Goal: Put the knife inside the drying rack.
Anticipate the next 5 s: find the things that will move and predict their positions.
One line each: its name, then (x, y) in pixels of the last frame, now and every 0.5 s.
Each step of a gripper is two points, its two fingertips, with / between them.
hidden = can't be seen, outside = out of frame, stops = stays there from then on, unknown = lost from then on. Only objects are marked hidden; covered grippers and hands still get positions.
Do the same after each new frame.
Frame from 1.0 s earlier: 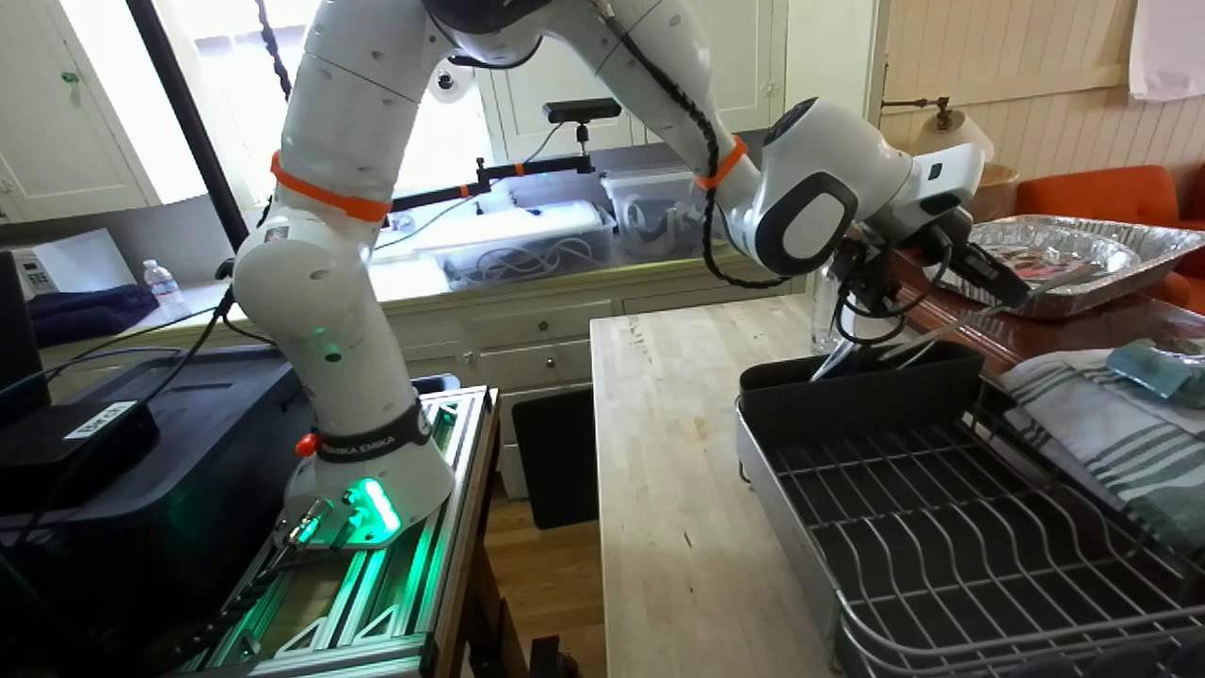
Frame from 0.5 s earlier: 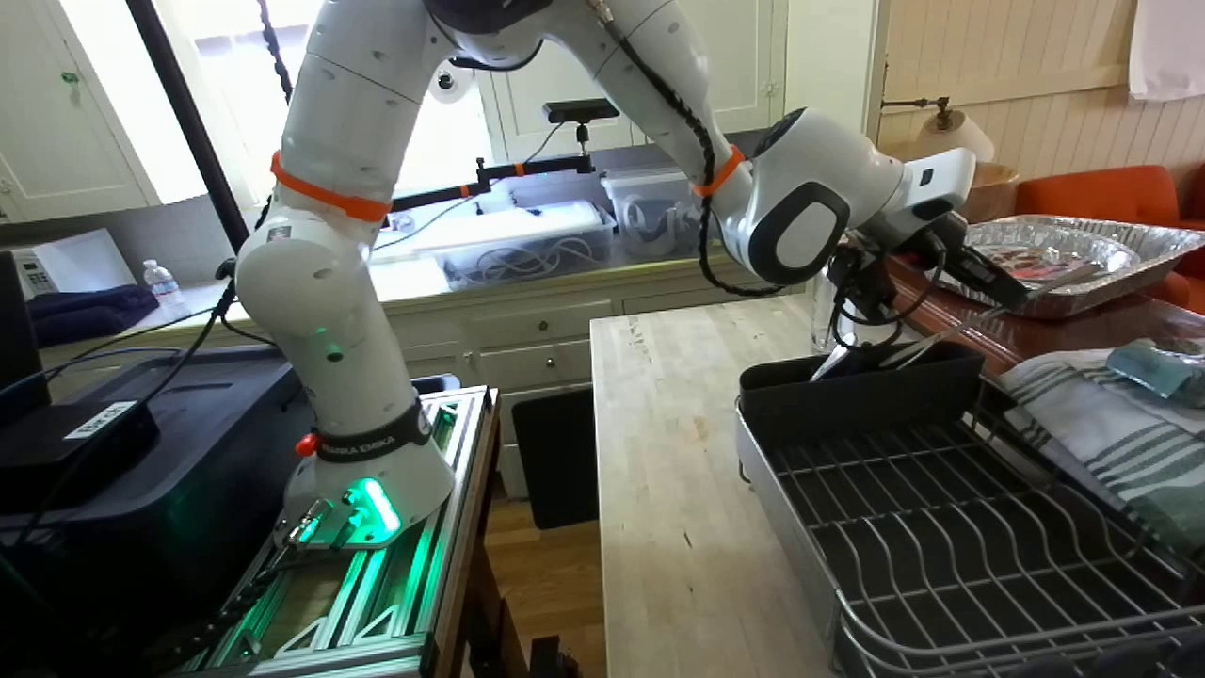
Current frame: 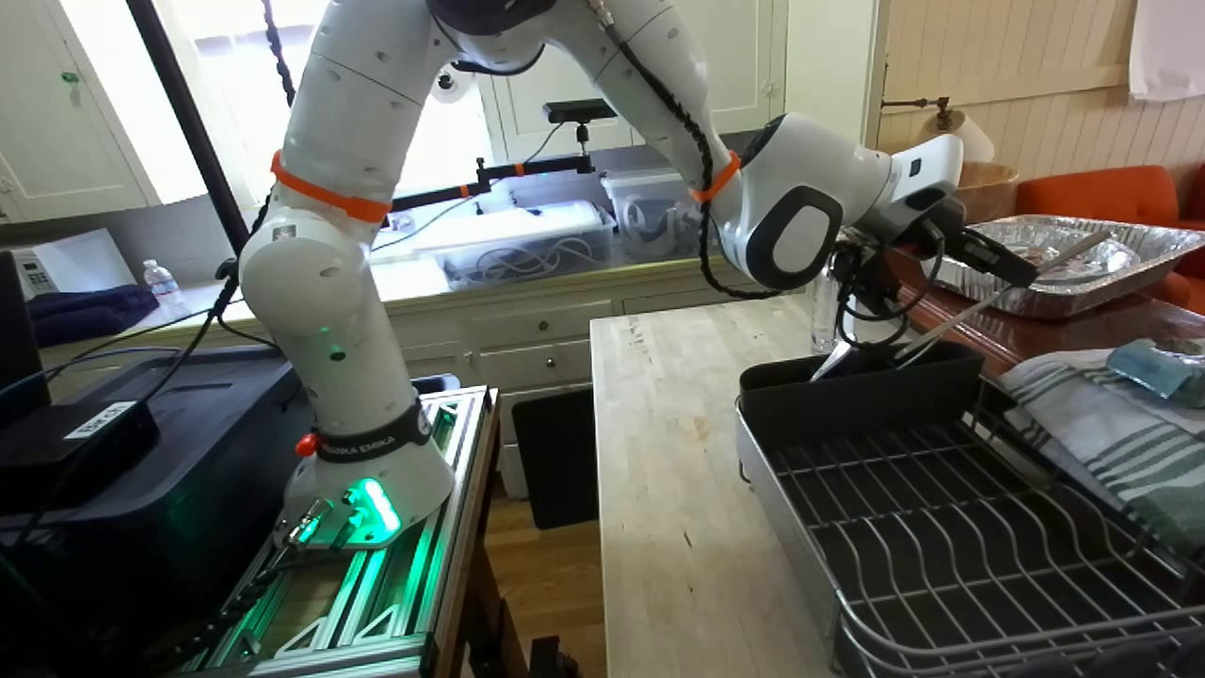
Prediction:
silver knife: (1005, 294) (1000, 296) (993, 301) (990, 306) (992, 308) (991, 312) (988, 321) (987, 330) (986, 339) stops
gripper: (1033, 281)/(1023, 276) (1023, 280)/(1013, 276) (1021, 283)/(1011, 279) (1012, 293)/(1002, 289) (1014, 297)/(1004, 293) (1012, 300)/(1003, 296) (1005, 315)/(996, 311) (997, 329)/(989, 324) (986, 348)/(973, 339) (991, 348)/(957, 326) (1000, 320)/(961, 297)

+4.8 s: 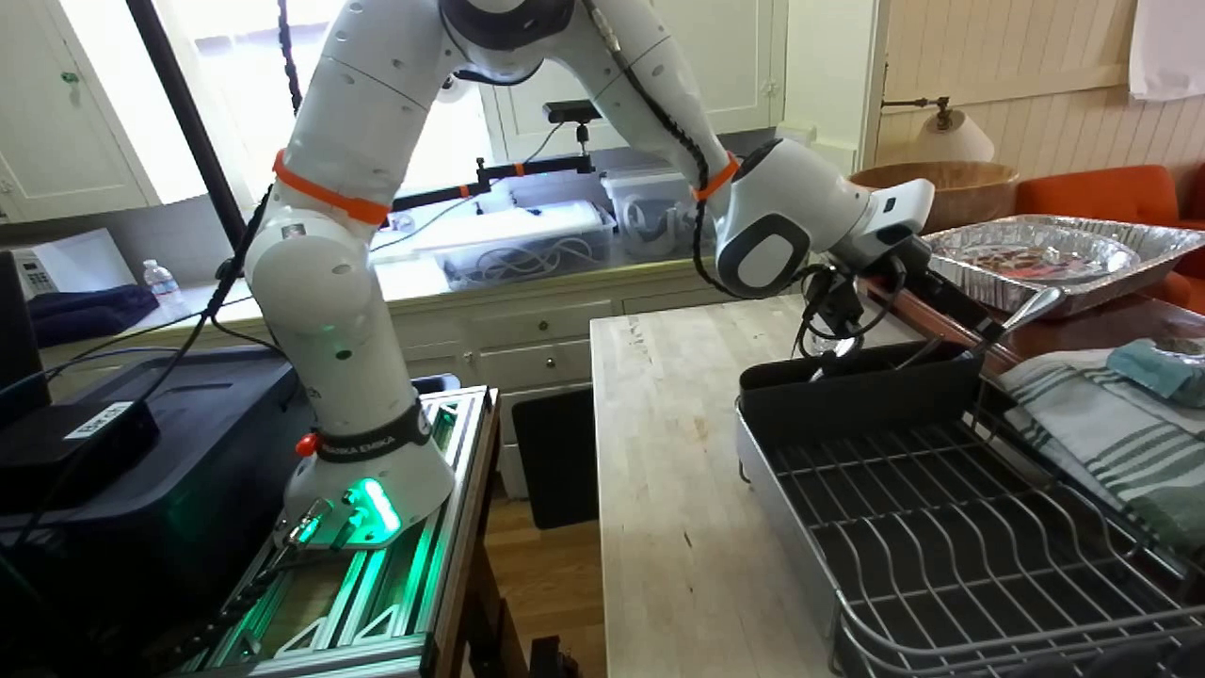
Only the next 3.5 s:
gripper: (995, 333)/(956, 309) (1002, 305)/(963, 282) (972, 293)/(939, 267) (928, 297)/(901, 266) (891, 302)/(866, 268) (866, 304)/(842, 272) (834, 280)/(812, 247) (832, 280)/(809, 245)

